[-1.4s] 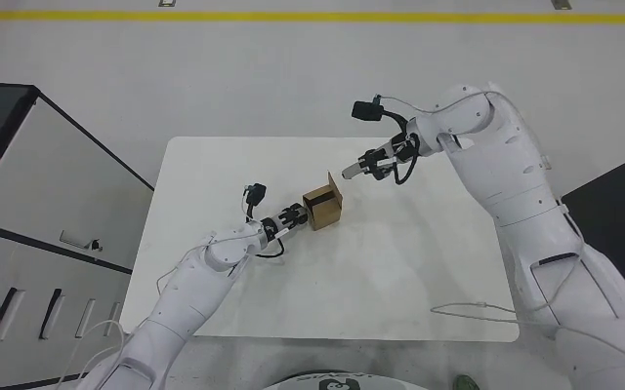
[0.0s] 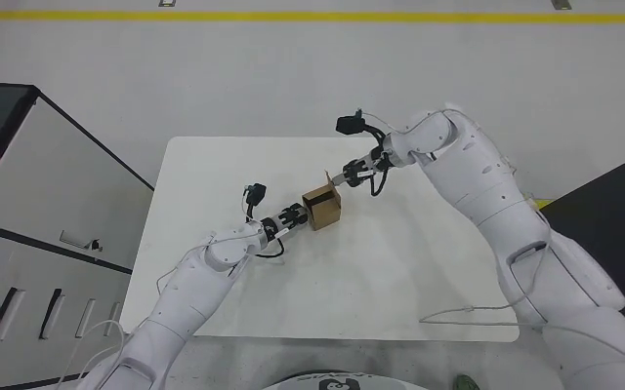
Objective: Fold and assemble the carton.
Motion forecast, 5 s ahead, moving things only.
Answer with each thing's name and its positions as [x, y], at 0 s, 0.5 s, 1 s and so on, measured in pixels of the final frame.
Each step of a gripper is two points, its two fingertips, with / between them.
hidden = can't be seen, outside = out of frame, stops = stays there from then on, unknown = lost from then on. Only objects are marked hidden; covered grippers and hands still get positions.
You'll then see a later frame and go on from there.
robot's right gripper: [335, 184]/[350, 179] [329, 188]/[338, 183] [323, 193]/[333, 186] [317, 201]/[329, 191] [316, 201]/[325, 193] [314, 201]/[326, 191] [315, 199]/[324, 192] [314, 198]/[324, 190] [315, 198]/[331, 185] [322, 191]/[325, 189] [321, 198]/[328, 193]

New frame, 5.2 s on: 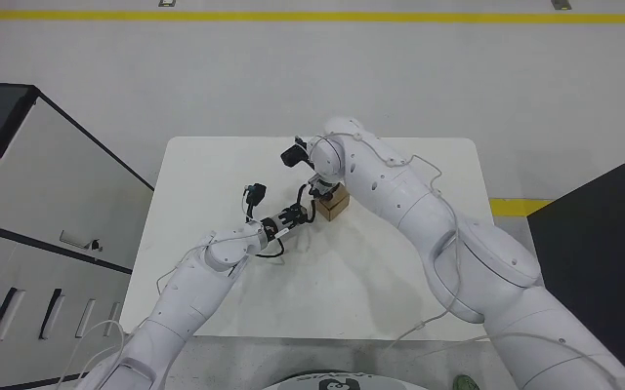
robot's left gripper: [306, 209]/[307, 209] [306, 209]/[307, 209] [306, 209]/[307, 209] [306, 209]/[307, 209] [306, 209]/[307, 209] [306, 209]/[307, 209] [306, 209]/[307, 209] [306, 209]/[307, 209] [306, 209]/[307, 209] [303, 211]/[311, 205] [291, 205]/[319, 203]
robot's right gripper: [317, 201]/[329, 191] [321, 191]/[322, 191] [324, 196]/[325, 196] [312, 190]/[330, 183] [326, 193]/[327, 193] [326, 197]/[326, 197] [325, 198]/[325, 198] [311, 179]/[334, 174] [378, 185]/[380, 187] [410, 193]/[397, 197] [410, 193]/[397, 197]

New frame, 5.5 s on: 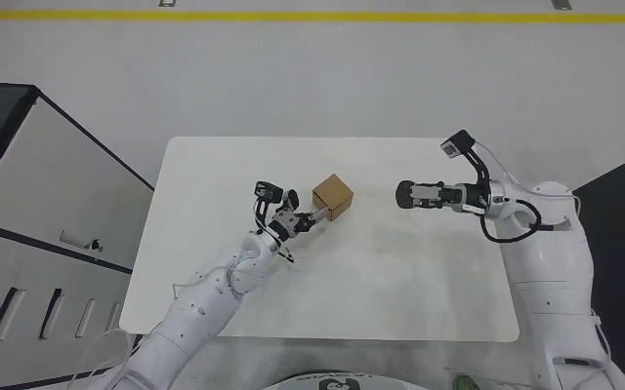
brown cardboard carton: [333, 197] [333, 197] [333, 197] [333, 197] [333, 197] [333, 197] [330, 191] [321, 187] [310, 182] [296, 187] [285, 181]
robot's left gripper: [294, 193]/[331, 211] [301, 181]/[338, 213] [304, 184]/[339, 219] [306, 184]/[341, 219] [310, 185]/[343, 220] [310, 185]/[342, 218] [316, 186]/[335, 204] [306, 183]/[323, 205] [296, 175]/[312, 198] [290, 183]/[287, 199] [291, 181]/[272, 187]

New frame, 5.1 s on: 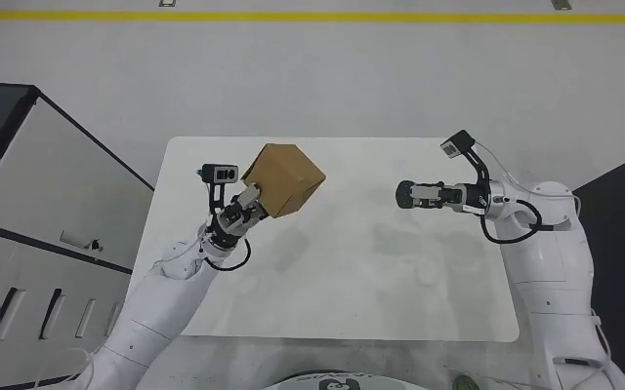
brown cardboard carton: [283, 179] [256, 182] [261, 186] [261, 186] [258, 182] [257, 181] [270, 179] [252, 167] [275, 181] [300, 209] [299, 215]
robot's left gripper: [290, 183]/[263, 186] [270, 191]/[227, 186] [279, 197]/[230, 189] [279, 197]/[230, 189] [279, 195]/[227, 183] [280, 196]/[223, 183] [295, 195]/[233, 181] [287, 186]/[223, 167] [295, 195]/[232, 183] [316, 208]/[262, 202] [319, 227]/[259, 223]

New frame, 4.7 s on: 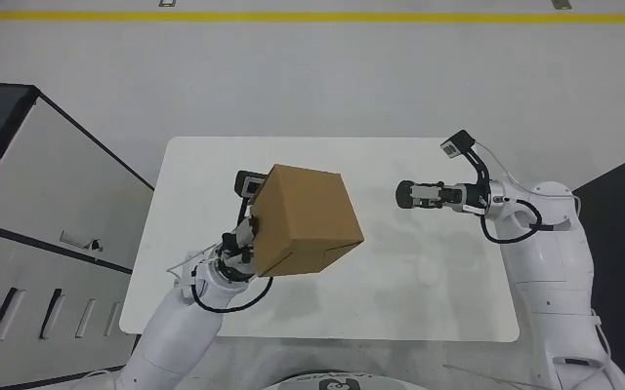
brown cardboard carton: [304, 220] [296, 211] [290, 192] [301, 185] [307, 186] [307, 185] [307, 183] [316, 162] [325, 168] [333, 174] [328, 177]
robot's left gripper: [321, 228]/[262, 224] [313, 216]/[256, 216] [303, 193]/[257, 202] [299, 173]/[282, 205] [295, 169]/[285, 214] [291, 177]/[290, 244] [290, 158]/[293, 230] [294, 133]/[309, 211] [319, 143]/[336, 213] [313, 148]/[334, 212] [294, 184]/[316, 210]

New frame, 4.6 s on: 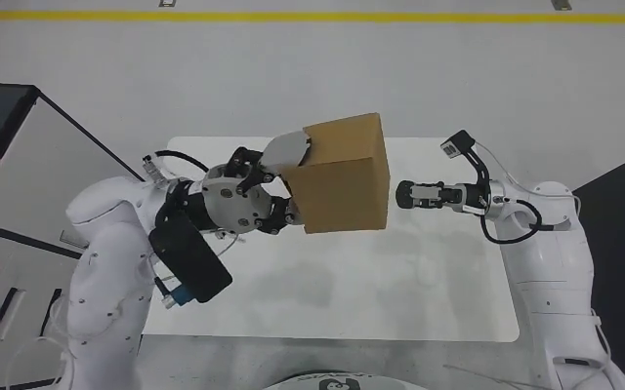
brown cardboard carton: [335, 175] [326, 178] [317, 180] [310, 185] [293, 167] [277, 132] [278, 119] [281, 116] [284, 112] [293, 144] [296, 157]
robot's left gripper: [313, 147]/[335, 207] [292, 189]/[316, 210] [283, 179]/[312, 187] [286, 200]/[311, 182] [263, 188]/[306, 183] [232, 127]/[288, 152] [246, 111]/[296, 151] [251, 107]/[298, 151] [260, 108]/[295, 146] [286, 145]/[300, 187] [281, 146]/[290, 188]

